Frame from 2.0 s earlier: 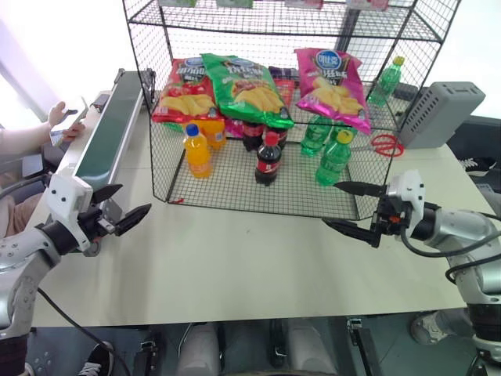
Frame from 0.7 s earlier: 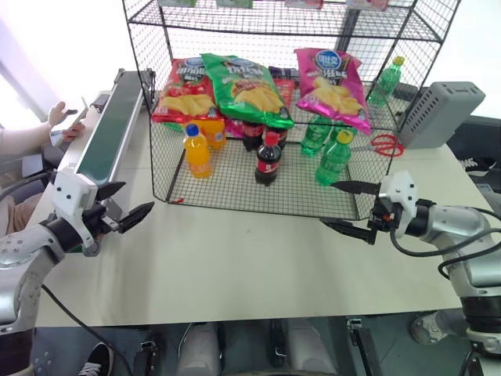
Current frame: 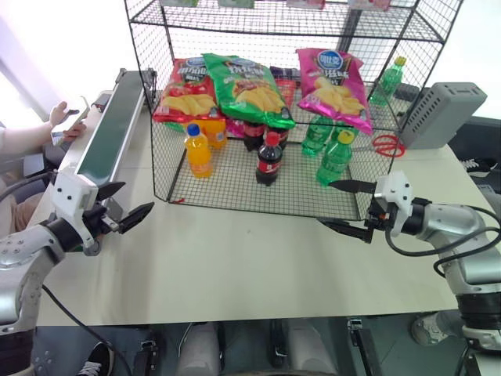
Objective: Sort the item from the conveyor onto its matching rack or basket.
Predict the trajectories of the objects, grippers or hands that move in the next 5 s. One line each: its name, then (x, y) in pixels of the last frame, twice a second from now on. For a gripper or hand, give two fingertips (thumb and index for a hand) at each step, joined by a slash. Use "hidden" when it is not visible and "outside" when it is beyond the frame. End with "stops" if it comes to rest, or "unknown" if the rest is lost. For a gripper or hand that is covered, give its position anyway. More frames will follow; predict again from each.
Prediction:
pink chip bag: (332, 89) (332, 89) (336, 88) (227, 77) (39, 75) (116, 62) (127, 90) (113, 109) (100, 133) (89, 161) (78, 190)
left gripper: (126, 183)/(155, 202) (125, 184)/(154, 204) (127, 185)/(155, 204) (128, 184)/(156, 204) (128, 184)/(157, 204) (130, 190)/(158, 209) (128, 199)/(155, 217) (114, 211)/(142, 226) (79, 226)/(110, 248) (38, 239)/(69, 270) (35, 238)/(58, 262)
right gripper: (327, 184)/(316, 219) (326, 185)/(315, 219) (326, 186)/(315, 220) (326, 184)/(315, 219) (325, 184)/(314, 219) (322, 185)/(311, 220) (319, 185)/(309, 220) (307, 187)/(298, 223) (283, 191)/(275, 228) (260, 205)/(257, 242) (251, 218)/(251, 256)
hand on the left: (66, 103)/(79, 111) (249, 56)/(261, 42) (323, 65)/(330, 53) (229, 55)/(252, 41) (17, 18)/(26, 8) (107, 55)/(112, 45) (120, 89)/(131, 75) (71, 90)/(90, 86) (58, 103)/(72, 112) stops

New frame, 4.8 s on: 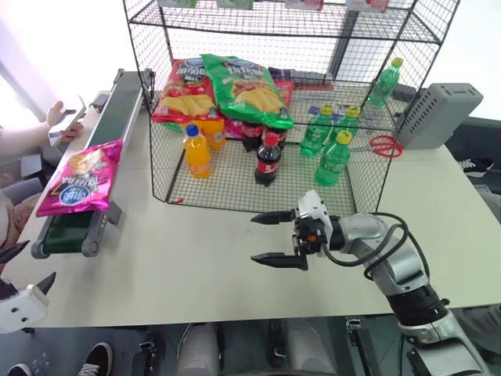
pink chip bag: (82, 179) (72, 206) (62, 227) (64, 203) (124, 218) (181, 218) (208, 201) (233, 192) (330, 114) (365, 78) (346, 85)
white smartphone: (67, 121) (66, 121) (66, 121) (58, 123) hidden (7, 213) (7, 206) (8, 195) (6, 186) (17, 167) (31, 155)
left gripper: (30, 240)/(56, 272) (43, 235)/(60, 248) (55, 235)/(65, 233) (54, 205)/(60, 200) (106, 204)/(111, 199) (153, 196)/(159, 192) (165, 182)/(171, 181) (170, 178)/(178, 181) (183, 171)/(191, 183) (191, 169)/(200, 188) (192, 173)/(204, 194)
right gripper: (250, 220)/(250, 258) (252, 216)/(251, 254) (253, 211)/(252, 249) (257, 203)/(254, 240) (264, 206)/(269, 236) (263, 209)/(273, 233) (264, 209)/(271, 227) (271, 211)/(274, 220) (343, 151)/(342, 157) (384, 105)/(380, 113) (376, 99)/(369, 106)
hand on the left: (61, 102)/(75, 111) (59, 102)/(73, 112) (59, 102)/(73, 111) (50, 104)/(64, 111) outside (5, 183)/(12, 201) (6, 180)/(13, 196) (8, 173)/(15, 188) (13, 165)/(17, 179) (25, 146)/(30, 154) (38, 136)/(45, 141)
hand on the right: (60, 133)/(81, 125) (59, 134)/(80, 126) (58, 133)/(79, 125) (51, 137)/(71, 128) outside (11, 224)/(23, 208) (10, 216)/(22, 202) (8, 203)/(22, 190) (7, 194)/(21, 182) (11, 176)/(33, 163) (19, 165)/(49, 152)

